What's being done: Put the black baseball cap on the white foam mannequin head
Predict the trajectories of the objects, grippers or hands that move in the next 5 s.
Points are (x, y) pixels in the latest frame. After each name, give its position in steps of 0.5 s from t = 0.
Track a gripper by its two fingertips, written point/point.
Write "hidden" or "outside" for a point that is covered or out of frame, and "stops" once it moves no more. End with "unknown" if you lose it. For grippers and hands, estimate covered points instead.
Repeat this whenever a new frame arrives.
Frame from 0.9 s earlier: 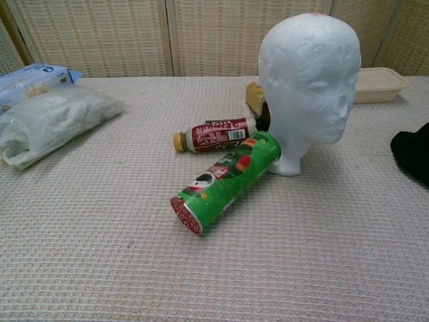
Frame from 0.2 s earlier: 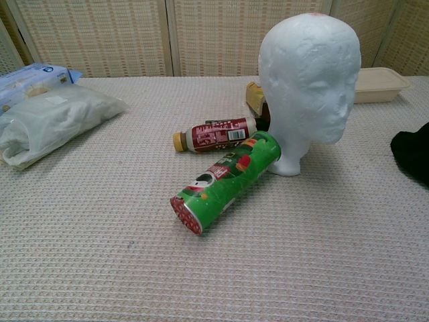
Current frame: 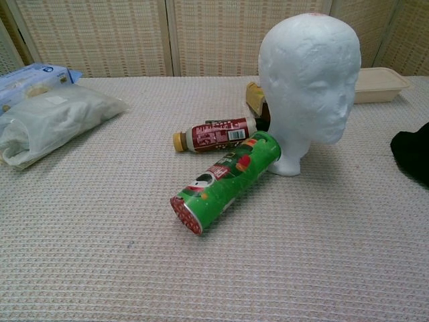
black baseball cap: (416, 152) (416, 152) (416, 152) (416, 152) (416, 152) (414, 145) (414, 133) (414, 125) (415, 116) (420, 109) (412, 56)

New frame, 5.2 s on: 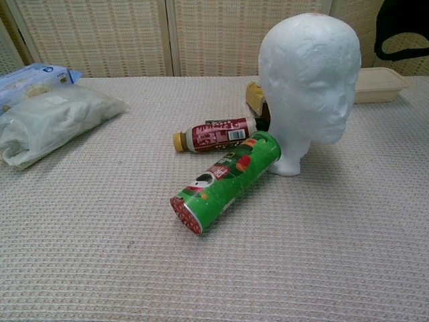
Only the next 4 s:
black baseball cap: (405, 22) (316, 5) (302, 10) (317, 18) (323, 35) (321, 54) (320, 58) stops
black robot gripper: outside outside outside outside (419, 24)/(418, 35) (411, 66)/(407, 79) (428, 54)/(422, 113) outside outside

